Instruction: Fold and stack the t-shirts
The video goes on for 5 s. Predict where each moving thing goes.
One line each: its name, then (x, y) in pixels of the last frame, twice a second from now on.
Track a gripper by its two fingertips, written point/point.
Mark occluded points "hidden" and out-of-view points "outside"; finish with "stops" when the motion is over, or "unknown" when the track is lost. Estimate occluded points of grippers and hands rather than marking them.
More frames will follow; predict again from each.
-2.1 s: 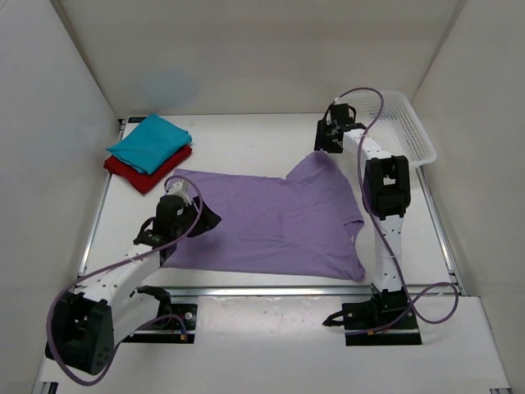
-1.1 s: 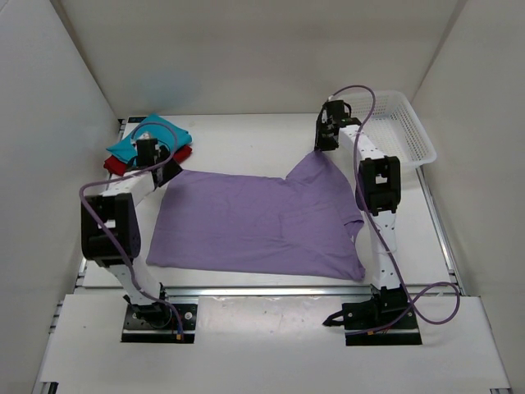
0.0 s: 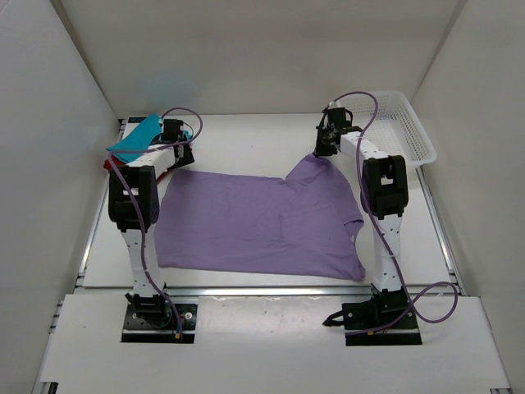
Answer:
purple t-shirt: (264, 221) (264, 220) (264, 220) (264, 220) (264, 220) (264, 220) (264, 220) (263, 222) (262, 228) (259, 233) (258, 237)
robot's left gripper: (177, 165)/(188, 162) (179, 170)/(187, 168) (182, 169)/(182, 169) (175, 171)/(185, 167) (167, 173)/(179, 166) (177, 170)/(179, 169) (177, 170)/(177, 170) (174, 171)/(174, 171) (164, 186)/(164, 186) (160, 184)/(160, 184) (157, 203)/(157, 203)
robot's right gripper: (314, 154)/(316, 154) (314, 149)/(316, 149) (314, 147)/(316, 147) (313, 147)/(314, 147) (311, 148)/(312, 148) (311, 148)/(313, 148) (310, 148)/(312, 148) (326, 153)/(328, 154) (350, 180)/(352, 181) (365, 196)/(367, 196) (356, 221)/(359, 221)

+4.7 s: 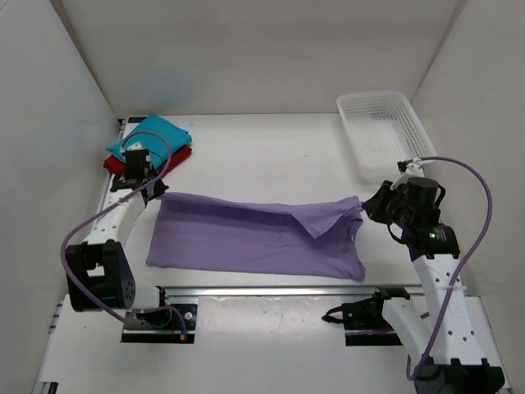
robot's left gripper: (159, 189)/(159, 189) (150, 219)/(163, 211) (179, 207)/(191, 202) (209, 231)/(219, 228) (208, 232)/(218, 229) (208, 232)/(218, 228) stops
robot's right gripper: (363, 204)/(365, 205) (354, 233)/(357, 233) (357, 239)/(359, 239) (302, 259)/(304, 258) (308, 257)/(312, 255) (301, 254)/(304, 253) (310, 256)/(314, 255) (307, 259)/(313, 257) (309, 257)/(311, 256) (298, 251)/(300, 250) (295, 247)/(296, 247)

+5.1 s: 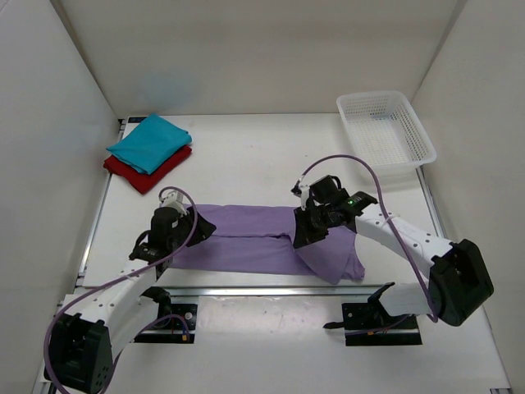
purple t-shirt: (258, 240) (258, 240) (258, 236) (245, 209) (235, 190) (235, 190) (247, 194) (279, 204) (274, 207) (269, 209) (269, 209)
robot's left gripper: (205, 229)/(214, 226) (201, 232)/(210, 228) (203, 223)/(211, 218) (193, 228)/(202, 223) (205, 238)/(215, 235) (199, 224)/(209, 221) (198, 224)/(209, 221) (215, 240)/(226, 239) (236, 261)/(247, 263) (228, 266)/(239, 267) (227, 275)/(237, 277)
robot's right gripper: (294, 247)/(295, 246) (296, 253)/(302, 251) (318, 233)/(320, 233) (277, 167)/(278, 167) (277, 129)/(285, 129) (252, 235)/(262, 234) (229, 230)/(231, 230) (299, 224)/(307, 227) (300, 249)/(302, 249) (298, 267)/(309, 268) (294, 294)/(306, 295)

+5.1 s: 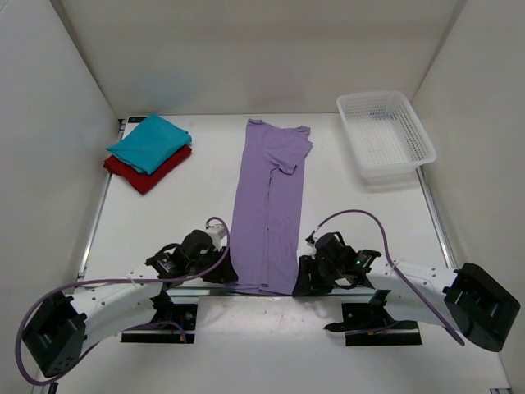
purple t-shirt: (269, 209) (270, 200) (271, 189) (274, 176) (273, 173) (273, 173) (268, 183) (267, 186) (267, 186) (267, 186) (269, 210)
robot's left gripper: (228, 276)/(237, 278) (230, 279)/(230, 279) (238, 211)/(238, 211) (242, 180)/(242, 180) (239, 172)/(250, 168) (240, 172)/(249, 169) (240, 217)/(249, 214) (225, 222)/(237, 219) (226, 237)/(239, 234) (236, 231)/(239, 231) (234, 254)/(234, 254)
robot's right gripper: (293, 295)/(304, 295) (295, 280)/(297, 280) (305, 226)/(306, 226) (308, 180)/(309, 181) (306, 170)/(308, 172) (287, 171)/(289, 171) (265, 180)/(266, 180) (271, 182)/(274, 183) (305, 225)/(315, 229) (300, 224)/(302, 225) (301, 254)/(302, 254)

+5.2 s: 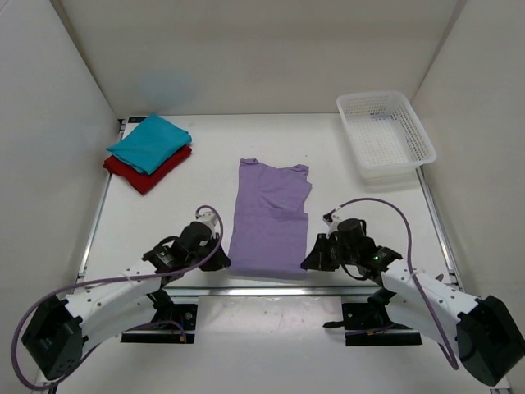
purple t-shirt: (271, 220) (273, 190) (274, 181) (274, 176) (270, 183) (262, 196) (261, 196) (258, 197) (262, 193) (270, 178) (215, 113)
robot's left gripper: (229, 261)/(229, 261) (244, 163)/(244, 163) (242, 158)/(242, 158) (228, 156)/(236, 151) (249, 195)/(255, 193) (240, 203)/(247, 199) (225, 185)/(231, 181) (207, 190)/(223, 180) (217, 208)/(230, 201) (246, 178)/(246, 178) (197, 92)/(197, 92)
robot's right gripper: (302, 264)/(303, 265) (307, 168)/(309, 169) (306, 159)/(307, 160) (304, 158)/(311, 162) (290, 202)/(292, 202) (291, 197)/(292, 198) (277, 174)/(278, 175) (276, 171)/(281, 174) (280, 190)/(288, 193) (288, 213)/(297, 216) (292, 223)/(300, 226)

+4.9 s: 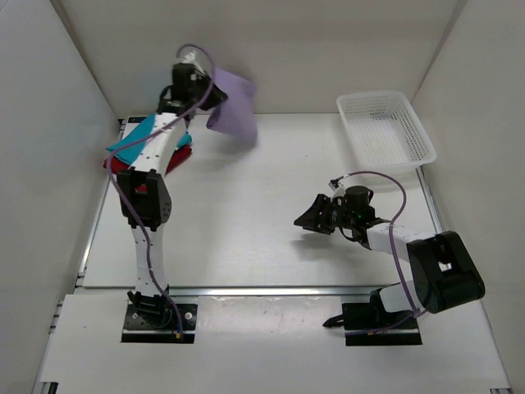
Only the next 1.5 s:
purple t-shirt: (233, 105) (169, 132) (151, 140) (151, 140)
robot's left gripper: (225, 98)/(225, 98) (124, 182)/(129, 161) (154, 171)/(166, 154) (214, 233)/(235, 228)
robot's right gripper: (294, 222)/(302, 226) (286, 228)/(295, 231) (285, 245)/(302, 247) (277, 257)/(296, 252)

